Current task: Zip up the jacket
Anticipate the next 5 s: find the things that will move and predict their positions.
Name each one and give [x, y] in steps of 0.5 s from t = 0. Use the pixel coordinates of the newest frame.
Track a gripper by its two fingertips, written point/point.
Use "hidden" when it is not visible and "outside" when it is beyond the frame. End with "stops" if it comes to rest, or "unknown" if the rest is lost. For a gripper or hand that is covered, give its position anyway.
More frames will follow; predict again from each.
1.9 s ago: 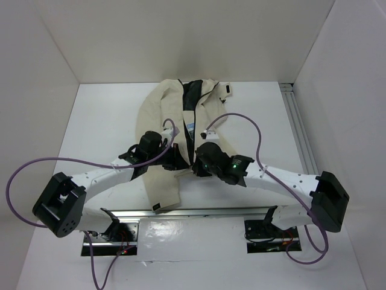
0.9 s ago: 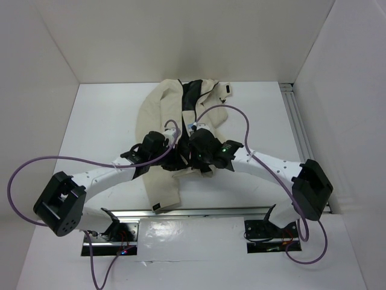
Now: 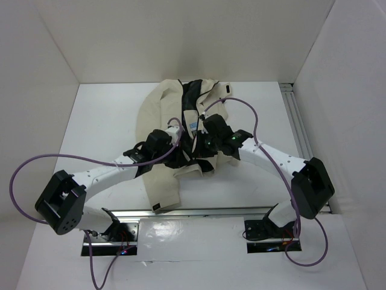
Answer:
robot's left gripper: [187, 163]/[187, 163] [184, 160]/[189, 161] [178, 164]/[185, 164] [180, 166]/[187, 161] [186, 151]/[192, 143] [188, 147]/[194, 140] [188, 145]/[192, 140] [188, 143]/[192, 140] [189, 141]/[192, 139] [187, 139]/[190, 137] [189, 138]/[189, 138]
robot's right gripper: [194, 155]/[195, 155] [195, 145]/[196, 145] [191, 144]/[191, 144] [192, 145]/[192, 145] stops

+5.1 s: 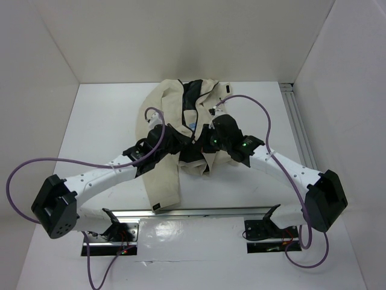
beige zippered jacket: [181, 139] [181, 139] [181, 139] [181, 140] [181, 146] [184, 146] [203, 136] [222, 133] [246, 132] stops
robot's left gripper: [189, 138]/[189, 138] [186, 141]/[186, 141] [181, 145]/[181, 145] [178, 163]/[178, 163] [161, 180]/[161, 180] [153, 178]/[153, 178] [155, 131]/[155, 131] [112, 88]/[112, 88] [156, 116]/[157, 116] [183, 137]/[193, 135] [189, 129]/[199, 128]
robot's right gripper: [194, 146]/[194, 146] [194, 146]/[195, 146] [190, 140]/[191, 140] [194, 152]/[194, 152] [191, 128]/[191, 128] [211, 92]/[212, 92] [257, 90]/[257, 91] [278, 96]/[278, 97] [288, 98]/[289, 99] [285, 104]/[285, 105] [285, 106]/[285, 106]

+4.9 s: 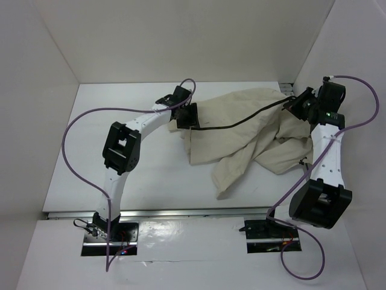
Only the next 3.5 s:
beige zippered jacket: [246, 132] [246, 132] [246, 132] [239, 134] [220, 137] [203, 138] [201, 140] [202, 145]
robot's left gripper: [189, 128]/[199, 127] [190, 130]/[200, 128] [198, 130]/[199, 130] [169, 114]/[169, 114] [127, 94]/[127, 94] [112, 91]/[112, 91] [113, 102]/[113, 102] [117, 103]/[133, 94]
robot's right gripper: [285, 105]/[285, 106] [284, 106]/[285, 107] [285, 107]/[285, 107] [284, 107]/[284, 108] [271, 107]/[272, 107] [276, 106]/[277, 107] [277, 110]/[278, 111] [260, 104]/[278, 113]

